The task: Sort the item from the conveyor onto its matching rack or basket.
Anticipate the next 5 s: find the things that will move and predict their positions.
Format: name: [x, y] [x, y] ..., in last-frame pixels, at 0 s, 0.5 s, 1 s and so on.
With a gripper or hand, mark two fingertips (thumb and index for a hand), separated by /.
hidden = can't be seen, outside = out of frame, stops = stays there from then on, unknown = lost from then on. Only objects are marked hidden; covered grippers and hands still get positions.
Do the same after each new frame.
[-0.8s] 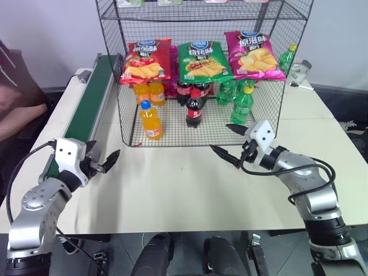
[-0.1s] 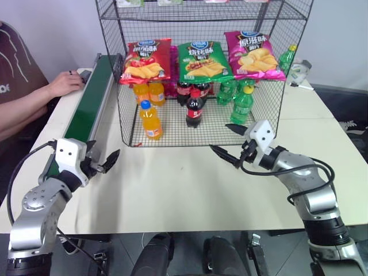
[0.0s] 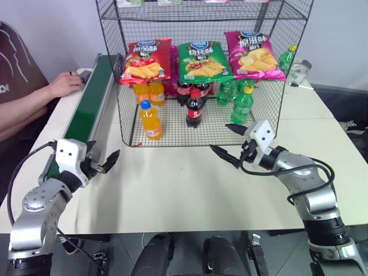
orange soda bottle with blue cap: [150, 121] [150, 121] [150, 121] [150, 121] [150, 121] [132, 107] [72, 46] [88, 53] [90, 63] [85, 74] [78, 88]
left gripper: [96, 141]/[120, 150] [96, 141]/[121, 150] [97, 140]/[121, 149] [96, 143]/[120, 151] [95, 143]/[119, 151] [94, 143]/[118, 150] [93, 141]/[116, 149] [63, 143]/[90, 144] [49, 143]/[78, 142] [41, 144]/[71, 143] [36, 143]/[68, 141]
right gripper: [209, 144]/[225, 125] [210, 139]/[228, 120] [210, 139]/[227, 120] [208, 143]/[224, 124] [206, 144]/[222, 125] [206, 144]/[221, 125] [205, 143]/[221, 124] [203, 143]/[218, 123] [202, 143]/[217, 123] [201, 142]/[217, 123] [198, 143]/[213, 124]
human hand: [80, 75]/[85, 80] [79, 76]/[84, 81] [62, 79]/[70, 81] outside [140, 103]/[155, 99] [114, 92]/[127, 84] [56, 26]/[71, 26] [70, 35]/[90, 33] outside outside outside

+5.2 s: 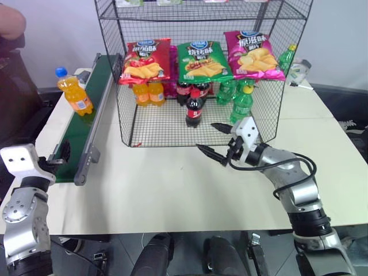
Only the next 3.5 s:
orange soda bottle with blue cap: [75, 94] [65, 112] [56, 130] [61, 137] [91, 122] [137, 126] [146, 119] [147, 120]
left gripper: [34, 142]/[67, 140] [30, 143]/[64, 140] [27, 141]/[61, 137] [39, 133]/[72, 129] [71, 118]/[102, 116] [124, 121]/[147, 120] [135, 114]/[154, 113] [132, 113]/[159, 111]
right gripper: [195, 144]/[210, 124] [186, 152]/[198, 131] [184, 153]/[198, 131] [184, 153]/[197, 131] [185, 152]/[198, 130] [189, 148]/[202, 127] stops

